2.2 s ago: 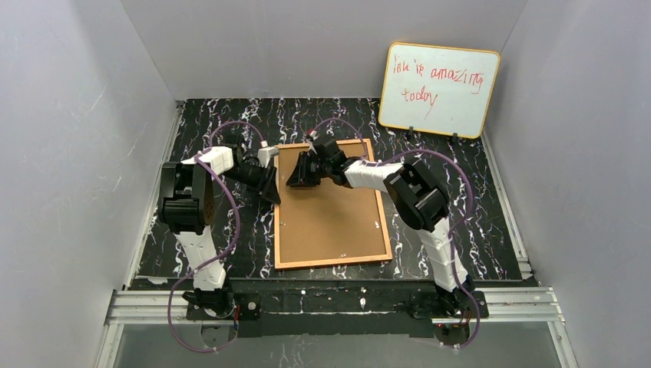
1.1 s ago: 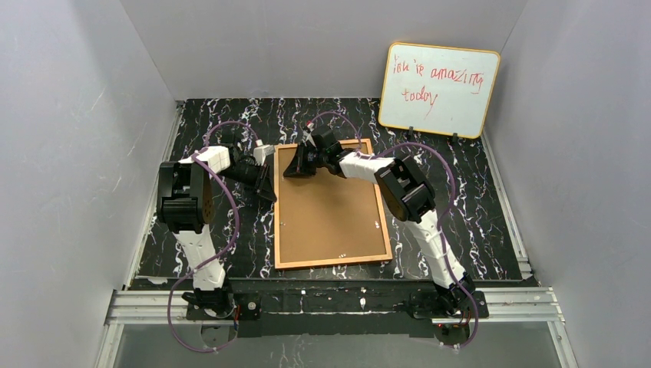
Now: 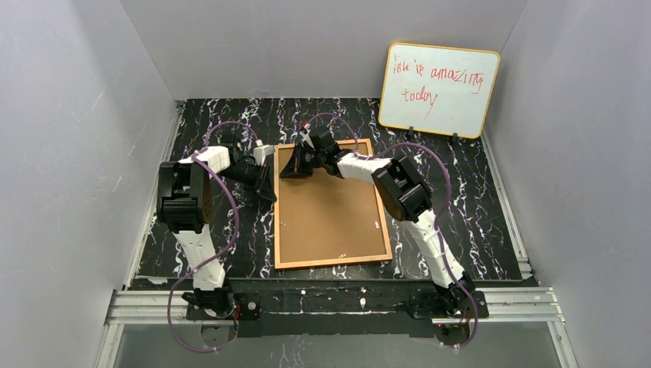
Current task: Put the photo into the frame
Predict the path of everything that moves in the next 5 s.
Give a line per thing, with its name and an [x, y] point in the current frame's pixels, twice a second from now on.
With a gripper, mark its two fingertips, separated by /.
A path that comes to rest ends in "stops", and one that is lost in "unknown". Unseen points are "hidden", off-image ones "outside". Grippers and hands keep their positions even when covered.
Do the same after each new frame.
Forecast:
robot's right gripper: [281, 175]/[281, 175] [288, 177]/[290, 178] [281, 178]/[284, 180] [280, 178]/[284, 180] [278, 177]/[282, 178] [283, 177]/[288, 180] [286, 176]/[291, 179] [280, 175]/[285, 178] [278, 175]/[283, 178] [278, 174]/[282, 178] [285, 164]/[299, 173]

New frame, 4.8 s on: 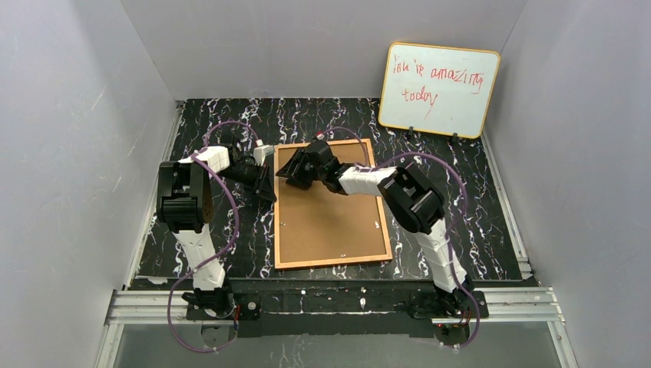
wooden picture frame: [328, 202] [328, 202] [323, 200] [304, 193] [298, 193] [299, 194] [304, 200] [323, 213] stops
robot's left gripper: [276, 201]/[277, 201] [270, 205]/[274, 207] [270, 224]/[274, 228] [278, 248]/[283, 258] [250, 184]/[258, 196] [218, 168]/[226, 170] [230, 190]/[232, 191] [253, 230]/[255, 232] [252, 216]/[254, 217] [256, 220]/[257, 220] [257, 221]/[257, 221]
robot's right gripper: [278, 172]/[288, 179] [336, 152]/[354, 165] [364, 179]/[382, 193] [307, 142]/[327, 151] [336, 141]/[359, 150] [354, 199]/[375, 212] [349, 202]/[368, 217] [373, 191]/[396, 204] [318, 182]/[335, 189] [269, 205]/[282, 209] [262, 211]/[273, 214]

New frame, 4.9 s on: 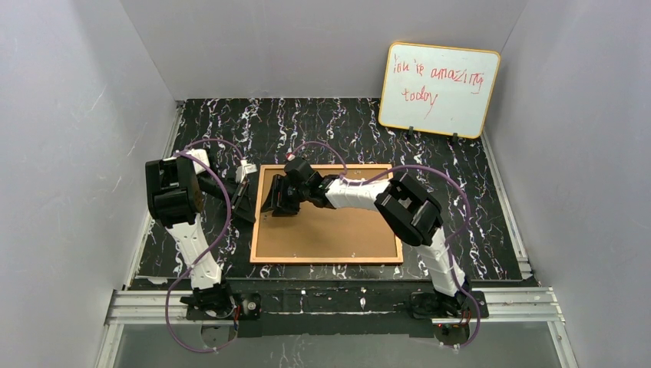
wooden picture frame: [327, 213] [327, 213] [327, 213] [327, 213] [327, 213] [327, 213] [327, 213] [327, 213] [326, 213] [322, 209] [301, 189]
robot's left gripper: [257, 221]/[257, 221] [257, 221]/[257, 221] [257, 221]/[257, 221] [257, 221]/[257, 221] [257, 221]/[257, 221] [252, 218]/[254, 218] [246, 232]/[249, 234] [249, 239]/[252, 243] [252, 241]/[254, 245] [250, 243]/[252, 246] [254, 249]/[257, 254]
robot's right gripper: [262, 210]/[274, 214] [259, 212]/[270, 216] [256, 212]/[266, 216] [255, 213]/[264, 216] [255, 213]/[263, 217] [268, 189]/[283, 196] [365, 177]/[385, 191] [374, 190]/[394, 205] [384, 176]/[404, 192] [369, 181]/[389, 195] [323, 134]/[344, 143]

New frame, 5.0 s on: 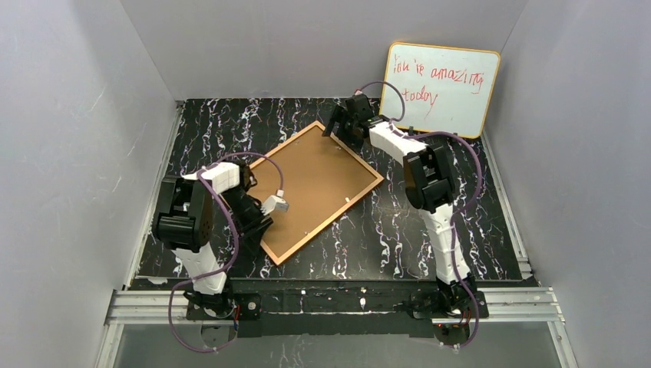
wooden picture frame: [301, 189] [301, 189] [303, 192] [311, 198] [327, 202] stops
robot's left gripper: [255, 250]/[258, 254] [240, 181]/[245, 187] [227, 181]/[231, 182] [239, 209]/[241, 211] [259, 232]/[262, 234] [261, 222]/[263, 223] [263, 228]/[264, 228] stops
robot's right gripper: [323, 134]/[344, 143] [353, 143]/[377, 151] [360, 203]/[380, 217] [354, 196]/[373, 211] [368, 171]/[388, 185] [319, 189]/[335, 196] [277, 211]/[291, 216] [273, 216]/[283, 220] [270, 215]/[278, 218] stops

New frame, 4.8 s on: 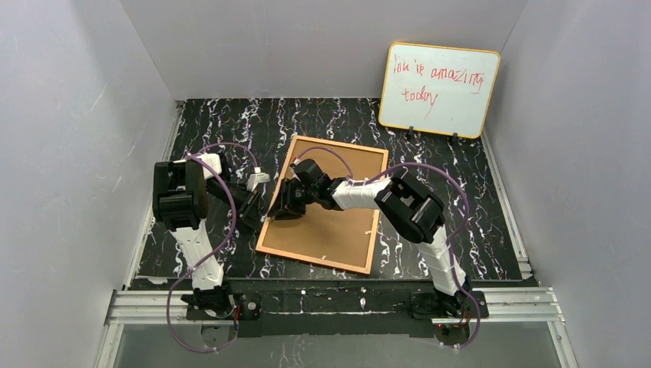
robot's left gripper: [262, 231]/[263, 231] [262, 231]/[263, 231] [263, 231]/[263, 231] [263, 231]/[263, 231] [259, 205]/[262, 206] [275, 199]/[278, 198] stops
robot's right gripper: [268, 215]/[276, 218] [269, 219]/[279, 223] [269, 216]/[278, 219] [268, 215]/[275, 218] [285, 189]/[296, 195] [300, 165]/[310, 170] [292, 158]/[299, 163] [289, 158]/[296, 162] [286, 157]/[293, 162] [286, 155]/[293, 160] [325, 143]/[335, 151]

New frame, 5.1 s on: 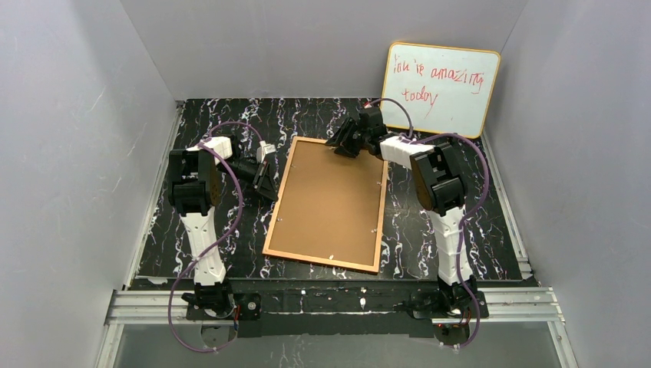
robot's left gripper: [279, 200]/[279, 200] [279, 200]/[279, 200] [279, 200]/[279, 200] [279, 200]/[279, 200] [269, 197]/[272, 198] [266, 216]/[269, 216] [278, 228]/[281, 230] [258, 201]/[261, 204] [225, 197]/[234, 196] stops
robot's right gripper: [326, 143]/[335, 151] [327, 144]/[335, 149] [328, 141]/[335, 147] [325, 141]/[332, 146] [317, 153]/[335, 156] [298, 187]/[325, 188] [294, 179]/[320, 182] [282, 185]/[305, 185] [277, 190]/[291, 188] [283, 193]/[290, 192] [289, 209]/[295, 206]

